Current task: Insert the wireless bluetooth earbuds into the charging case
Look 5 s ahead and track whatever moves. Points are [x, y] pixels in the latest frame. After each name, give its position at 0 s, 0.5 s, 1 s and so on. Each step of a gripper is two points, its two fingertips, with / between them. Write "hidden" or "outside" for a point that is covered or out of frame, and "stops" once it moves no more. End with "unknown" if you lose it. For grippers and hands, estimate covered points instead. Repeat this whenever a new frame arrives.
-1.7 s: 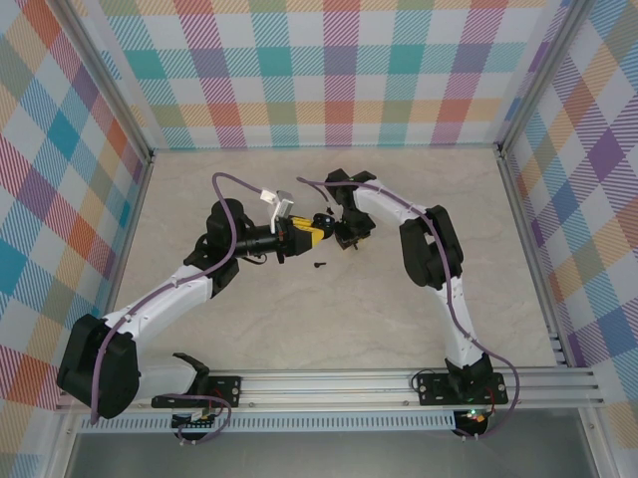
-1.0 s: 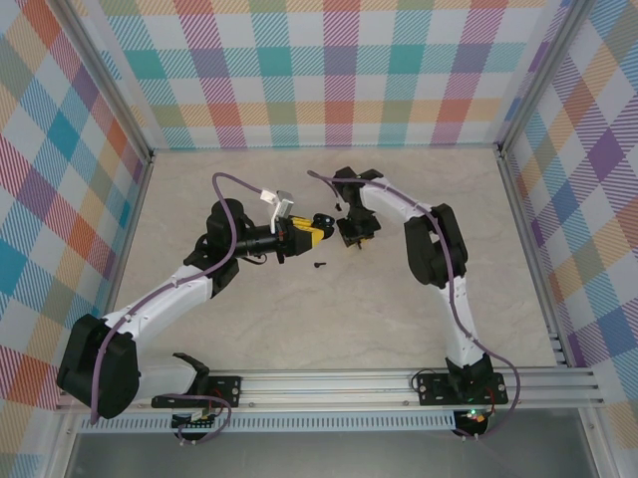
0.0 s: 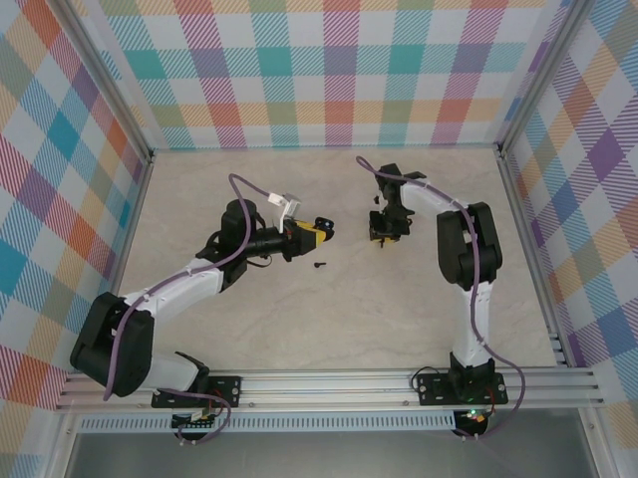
black round charging case: [324, 229] [323, 231] [324, 228] [330, 226] [334, 221] [336, 215] stops
black wireless earbud: [382, 242] [378, 232] [373, 220] [363, 208] [351, 208] [340, 209] [336, 209] stops
robot's left gripper: [320, 231]/[322, 234] [320, 234]/[323, 236] [321, 230]/[324, 232] [327, 228]/[330, 231] [333, 224]/[335, 228] [335, 220]/[337, 225] [335, 218]/[338, 222] stops
robot's right gripper: [375, 240]/[382, 241] [372, 229]/[379, 230] [367, 214]/[373, 215] [360, 201]/[366, 202] [346, 206]/[351, 206] [339, 206]/[344, 205] [336, 206]/[341, 205] stops

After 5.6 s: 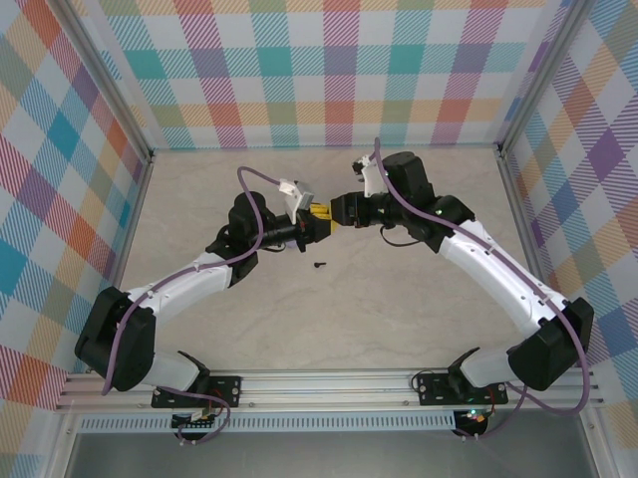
black round charging case: [335, 211] [325, 209] [315, 207] [308, 207] stops
robot's left gripper: [336, 215]/[338, 219] [326, 212]/[328, 215] [310, 206]/[312, 210] [304, 210]/[307, 213] [305, 212]/[308, 216] stops
robot's right gripper: [329, 209]/[339, 208] [351, 203]/[369, 201] [356, 236]/[373, 234] [325, 244]/[340, 242] [313, 256]/[327, 248] [313, 265]/[326, 255] [313, 272]/[324, 262] [316, 273]/[324, 265] [316, 272]/[325, 263] [319, 268]/[325, 263] [320, 266]/[327, 262]

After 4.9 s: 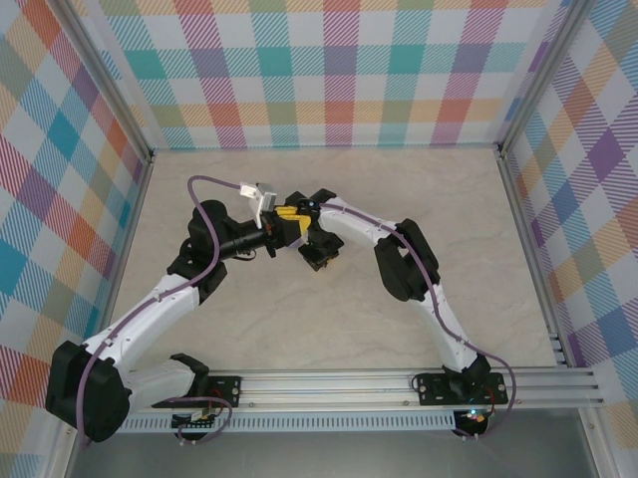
black round charging case: [308, 211] [308, 211] [308, 212] [308, 212] [308, 213] [308, 214] [311, 217] [314, 221] [317, 224] [321, 222] [327, 215]
black wireless earbud: [311, 212] [311, 212] [311, 213] [311, 213] [311, 214] [311, 215] [314, 218] [317, 222] [320, 226] [324, 223] [330, 216]
black wireless earbud: [321, 264] [322, 263] [322, 263] [322, 263] [322, 263] [336, 257] [351, 249] [358, 237] [354, 221] [349, 211] [343, 206]
robot's left gripper: [305, 215]/[308, 219] [305, 216]/[308, 219] [305, 217]/[308, 221] [305, 218]/[308, 221] [305, 218]/[308, 221] [305, 219]/[308, 223] [306, 219]/[309, 222] [312, 226]/[316, 228] [313, 230]/[317, 231] [323, 227]/[327, 230] [328, 221]/[331, 225]
robot's right gripper: [321, 266]/[327, 262] [318, 266]/[329, 259] [315, 263]/[325, 256] [316, 264]/[323, 258] [318, 262]/[323, 258] [331, 255]/[337, 252] [352, 250]/[358, 249] [354, 236]/[360, 236] [349, 217]/[355, 217] [346, 196]/[351, 198] [345, 192]/[349, 193]

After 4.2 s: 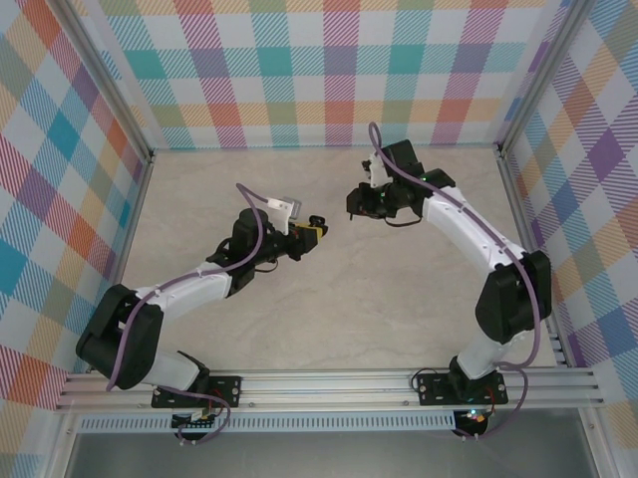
black round charging case: [318, 226] [323, 219] [329, 212] [333, 206] [332, 205] [331, 205] [336, 206] [341, 207] [344, 208] stops
black wireless earbud: [321, 227] [326, 220] [332, 213] [336, 207] [335, 206] hidden hidden [346, 208] hidden hidden hidden
black wireless earbud: [352, 214] [347, 209] [341, 204] [336, 201] [334, 202] [332, 204] [335, 205] [338, 207] hidden hidden hidden
robot's left gripper: [316, 230]/[320, 232] [326, 224]/[329, 227] [329, 213]/[332, 217] [331, 210]/[334, 214] [330, 210]/[334, 214] [330, 209]/[333, 213] [330, 210]/[333, 214] [336, 212]/[339, 216] [342, 212]/[344, 217] stops
robot's right gripper: [347, 208]/[353, 209] [346, 192]/[351, 193] [341, 192]/[345, 193] [335, 195]/[339, 196] [333, 196]/[338, 197] [331, 198]/[338, 199] [334, 200]/[347, 200] [370, 193]/[380, 194] [358, 204]/[364, 204] [351, 202]/[356, 202] [353, 201]/[359, 200]

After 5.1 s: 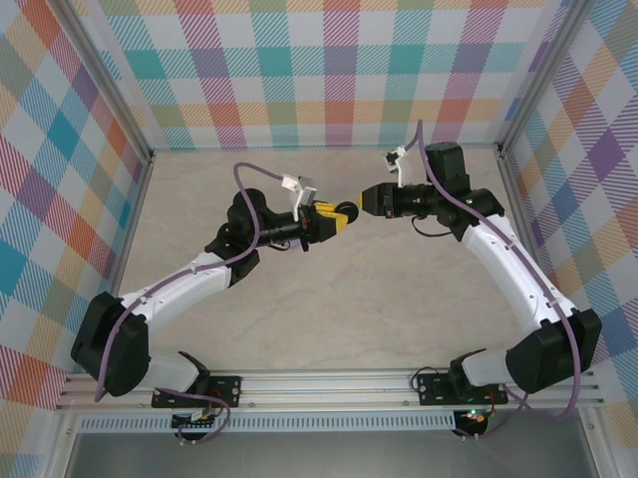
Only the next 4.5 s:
black round charging case: [347, 212] [344, 228] [342, 245] [339, 258] stops
robot's left gripper: [344, 214]/[346, 218] [339, 222]/[343, 223] [335, 253]/[339, 252] [334, 261]/[343, 260] [310, 259]/[333, 259] [238, 232]/[266, 231] [199, 249]/[231, 250] [211, 235]/[242, 236] stops
robot's right gripper: [357, 201]/[363, 200] [381, 216]/[392, 217] [382, 237]/[393, 237] [382, 237]/[393, 238] [388, 242]/[407, 243] [426, 235]/[447, 238] [431, 235]/[453, 238] [425, 226]/[446, 226] [418, 232]/[449, 231] [418, 232]/[449, 230]

